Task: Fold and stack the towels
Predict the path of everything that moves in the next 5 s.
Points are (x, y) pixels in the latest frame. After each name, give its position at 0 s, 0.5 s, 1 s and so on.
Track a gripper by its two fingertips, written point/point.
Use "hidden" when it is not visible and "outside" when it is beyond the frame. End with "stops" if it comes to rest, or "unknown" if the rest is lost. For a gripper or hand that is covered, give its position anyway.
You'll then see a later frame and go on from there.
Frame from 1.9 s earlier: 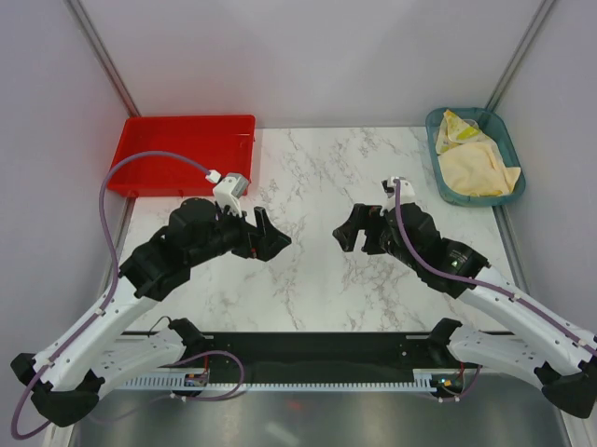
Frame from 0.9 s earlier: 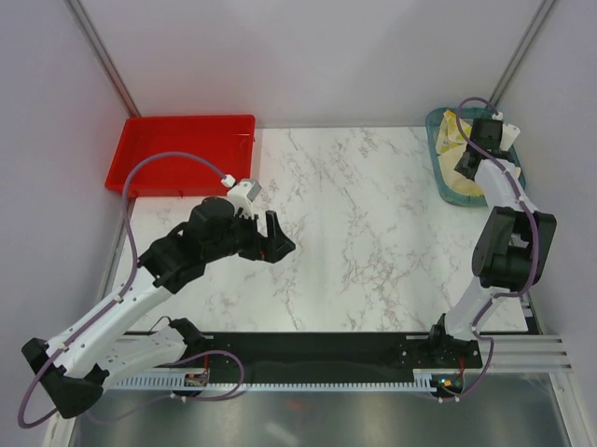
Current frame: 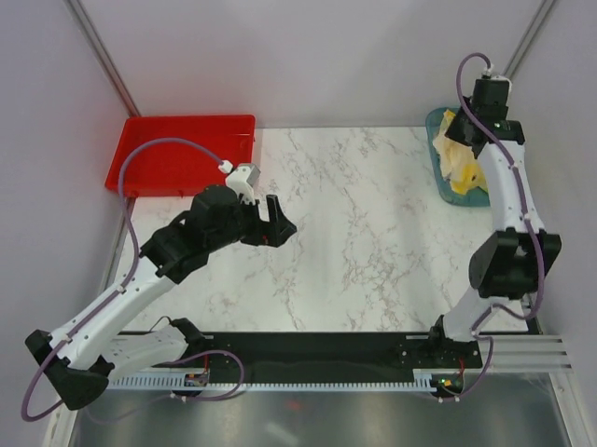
yellow chick towel: (466, 158) (357, 210) (367, 240) (369, 240) (369, 240) (369, 234) (371, 227) (371, 227) (371, 227) (371, 227) (367, 222)
robot's left gripper: (266, 223)/(294, 227) (248, 219)/(276, 218) (265, 259)/(288, 256) (276, 250)/(297, 246) (265, 244)/(285, 239) (282, 219)/(299, 225) (307, 221)/(319, 229) (317, 220)/(327, 229) (318, 225)/(327, 232) (321, 232)/(324, 234) (316, 212)/(316, 212)
robot's right gripper: (455, 133)/(455, 133) (364, 216)/(364, 216) (371, 261)/(385, 262) (348, 305)/(356, 302) (350, 310)/(350, 310) (355, 265)/(355, 265) (389, 239)/(389, 239) (385, 244)/(385, 244) (385, 244)/(385, 244) (384, 244)/(384, 244) (380, 224)/(380, 224)

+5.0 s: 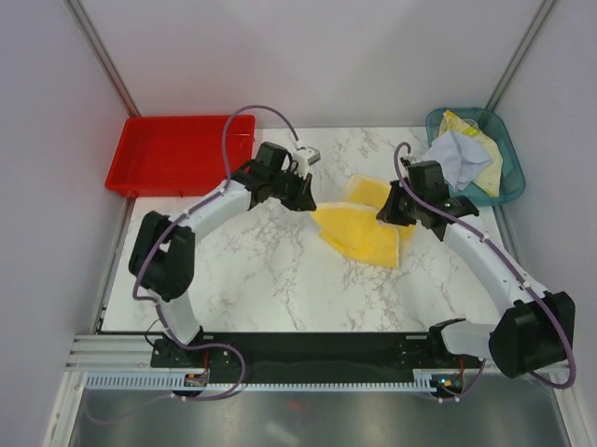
yellow chick towel: (367, 222) (343, 206) (359, 242) (322, 227) (319, 219) (317, 242) (318, 249) stops
robot's left gripper: (316, 208)/(316, 208) (295, 201)/(295, 201) (294, 170)/(294, 170) (283, 155)/(283, 155) (288, 146)/(288, 146) (279, 199)/(279, 199) (278, 250)/(278, 250) (275, 264)/(275, 264) (255, 270)/(270, 272) (259, 267)/(274, 267) (272, 276)/(274, 276)
robot's right gripper: (378, 217)/(378, 217) (390, 208)/(390, 208) (395, 164)/(395, 164) (363, 152)/(363, 152) (356, 154)/(356, 154) (357, 204)/(357, 204) (357, 262)/(357, 262) (355, 277)/(355, 277) (354, 282)/(361, 281) (355, 272)/(364, 272) (360, 280)/(370, 282)

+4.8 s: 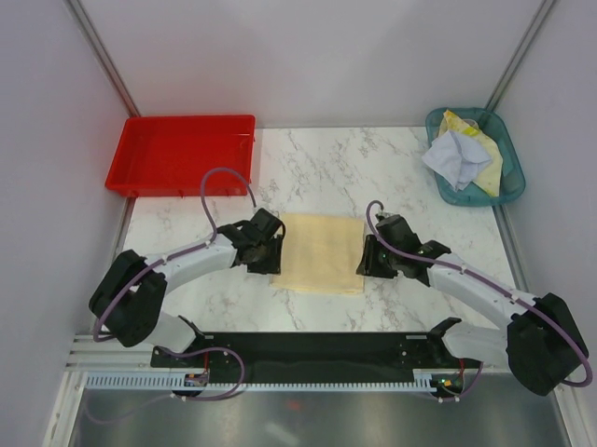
robot's left gripper: (267, 271)/(279, 271) (273, 276)/(273, 276) (273, 276)/(273, 276) (270, 278)/(270, 278) (260, 263)/(275, 262) (276, 227)/(286, 226) (271, 216)/(287, 216) (271, 206)/(284, 208) (275, 210)/(283, 213) (275, 212)/(282, 215) (272, 215)/(279, 218)
robot's right gripper: (357, 272)/(367, 273) (360, 281)/(370, 283) (355, 282)/(364, 284) (354, 281)/(354, 281) (352, 261)/(356, 262) (352, 236)/(354, 236) (346, 224)/(356, 225) (351, 220)/(359, 219) stops

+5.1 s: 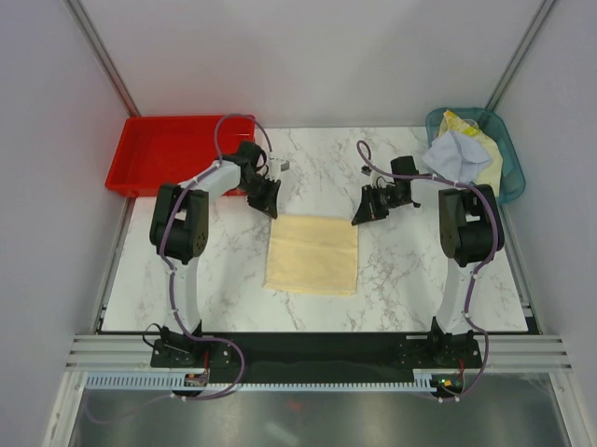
yellow chick towel: (312, 255) (318, 243) (315, 244) (315, 243) (315, 240) stops
robot's left gripper: (276, 217)/(276, 217) (282, 205)/(282, 205) (277, 202)/(277, 202) (272, 210)/(272, 210) (278, 198)/(278, 198) (278, 196)/(278, 196) (278, 200)/(278, 200) (287, 191)/(287, 191) (280, 188)/(289, 193) (289, 199)/(294, 200) (281, 208)/(290, 209)
robot's right gripper: (353, 223)/(354, 223) (358, 211)/(358, 211) (357, 209)/(357, 209) (358, 226)/(358, 226) (360, 213)/(360, 213) (361, 215)/(361, 215) (362, 217)/(362, 217) (360, 218)/(360, 218) (362, 218)/(362, 218) (365, 221)/(365, 221) (365, 222)/(365, 222)

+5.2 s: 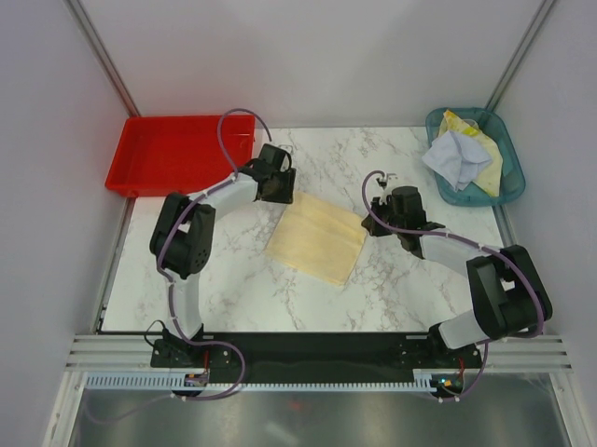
yellow chick towel: (317, 238) (317, 238) (318, 237) (317, 237) (317, 237) (316, 237) (319, 227) (333, 184) (338, 240) (319, 225) (318, 222)
robot's left gripper: (280, 200)/(292, 201) (289, 181)/(303, 180) (283, 186)/(295, 188) (292, 189)/(300, 191) (291, 189)/(300, 192) (286, 191)/(293, 194) (289, 191)/(289, 191) (290, 158)/(290, 158) (292, 190)/(292, 190) (282, 188)/(282, 188) (284, 185)/(284, 185)
robot's right gripper: (364, 223)/(364, 223) (365, 224)/(365, 224) (364, 218)/(364, 218) (362, 217)/(362, 217) (362, 217)/(362, 217) (361, 216)/(361, 216) (360, 199)/(360, 199) (381, 176)/(381, 176) (385, 197)/(385, 197) (358, 207)/(358, 207) (361, 194)/(361, 194)

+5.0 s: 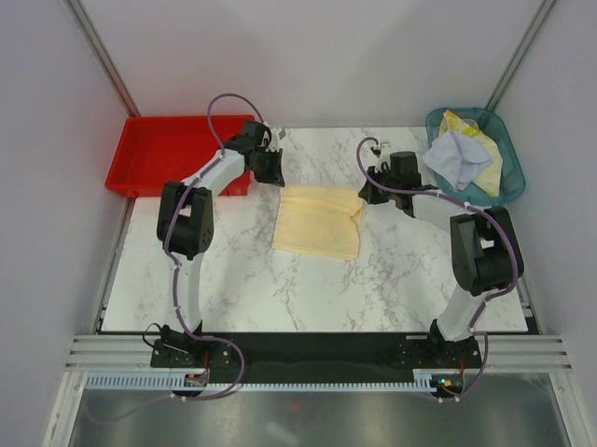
yellow chick towel: (318, 222) (320, 225) (321, 227) (321, 231) (320, 235) stops
robot's left gripper: (284, 185)/(284, 185) (285, 186)/(285, 186) (282, 193)/(282, 193) (280, 204)/(280, 204) (277, 219)/(277, 219) (276, 232)/(276, 232) (263, 228)/(274, 229) (273, 233)/(284, 233) (281, 212)/(293, 210) (280, 226)/(291, 224) (288, 216)/(297, 215)
robot's right gripper: (361, 194)/(361, 194) (363, 200)/(363, 200) (365, 201)/(365, 201) (363, 204)/(363, 204) (361, 222)/(361, 222) (362, 250)/(362, 250) (364, 247)/(369, 247) (354, 262)/(358, 263) (350, 231)/(354, 232) (358, 236)/(361, 237) (350, 234)/(350, 234)

